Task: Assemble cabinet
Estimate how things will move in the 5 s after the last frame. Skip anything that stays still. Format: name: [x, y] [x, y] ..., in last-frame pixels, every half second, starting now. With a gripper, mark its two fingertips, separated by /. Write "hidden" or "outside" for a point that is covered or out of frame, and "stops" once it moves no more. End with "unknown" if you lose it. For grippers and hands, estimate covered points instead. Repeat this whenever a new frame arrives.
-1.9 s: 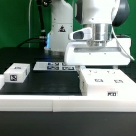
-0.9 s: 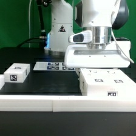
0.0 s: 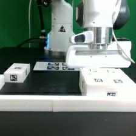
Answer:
white cabinet body with doors: [106, 84] [106, 84] [106, 81] [105, 77] [104, 76] [103, 75] [102, 74] [102, 73] [103, 73] [103, 73] [104, 74]
gripper: [94, 82]/[101, 82] [97, 82]/[97, 82] [98, 75]/[98, 75] [97, 64]/[97, 64] [96, 61]/[96, 61] [97, 55]/[97, 55] [96, 55]/[97, 55] [98, 50]/[98, 50] [98, 50]/[98, 50] [101, 44]/[101, 44] [101, 45]/[101, 45]

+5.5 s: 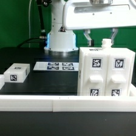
gripper: [95, 45]/[107, 45] [87, 47]/[114, 46] [84, 51]/[112, 51] [67, 54]/[94, 54] [41, 57]/[68, 57] [21, 58]/[48, 59] [5, 61]/[31, 62] [2, 64]/[27, 65] [3, 69]/[28, 70] [8, 71]/[26, 71] [8, 71]/[25, 71]

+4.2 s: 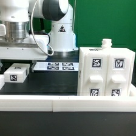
white cabinet top block: [17, 73] [18, 73] [21, 66] [37, 50] [64, 32] [76, 33] [86, 31] [94, 33] [101, 35] [109, 37] [107, 41]
gripper: [4, 70]/[28, 71] [8, 71]/[25, 71] [9, 68]/[26, 68] [23, 48]/[41, 47] [51, 30]/[72, 30] [62, 30]/[83, 31] [75, 27]/[98, 28] [93, 26]/[117, 26] [91, 29]/[115, 30] [94, 34]/[119, 35] [94, 37]/[118, 37]

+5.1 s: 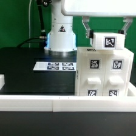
white cabinet body with doors: [103, 76] [104, 76] [106, 76] [110, 76] [112, 76] [112, 76] [112, 75] stops
white cabinet top block: [108, 41] [107, 41] [107, 41] [110, 41] [113, 42] [114, 42] [113, 42] [112, 42] stops
gripper: [94, 37]/[118, 37] [94, 37]/[118, 37] [95, 37]/[120, 38] [102, 38]/[120, 38] [110, 38]/[116, 38] [116, 37]/[112, 38] [117, 35]/[114, 36] [119, 25]/[120, 22] [112, 26]/[131, 22] [104, 28]/outside [103, 28]/outside

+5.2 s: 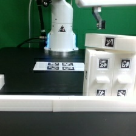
white cabinet body with doors: [111, 75] [111, 75] [111, 75] [111, 75] [109, 75] [108, 75] [108, 75] [110, 75] stops
white cabinet top block: [112, 42] [112, 42] [112, 42] [112, 43] [111, 43] [111, 43] [109, 43] [112, 43] [112, 43] [113, 43] [113, 43]
gripper: [105, 28]/outside [108, 31]/[130, 29] [103, 37]/[124, 35] [101, 39]/[120, 37] [100, 39]/[118, 37] [98, 39]/[120, 38] [98, 39]/[122, 39] [105, 39]/[123, 40] [114, 39]/[121, 40] [116, 38]/[119, 40] [120, 31]/[126, 32]

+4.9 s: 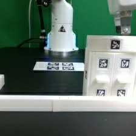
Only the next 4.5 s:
gripper: [120, 33]/[125, 33] [117, 33]/[129, 34] [108, 32]/outside [102, 33]/outside [105, 33]/[133, 31] [114, 35]/[124, 32] [116, 38]/[114, 34] [111, 44]/[104, 38] [107, 44]/[104, 40] [103, 43]/[107, 40]

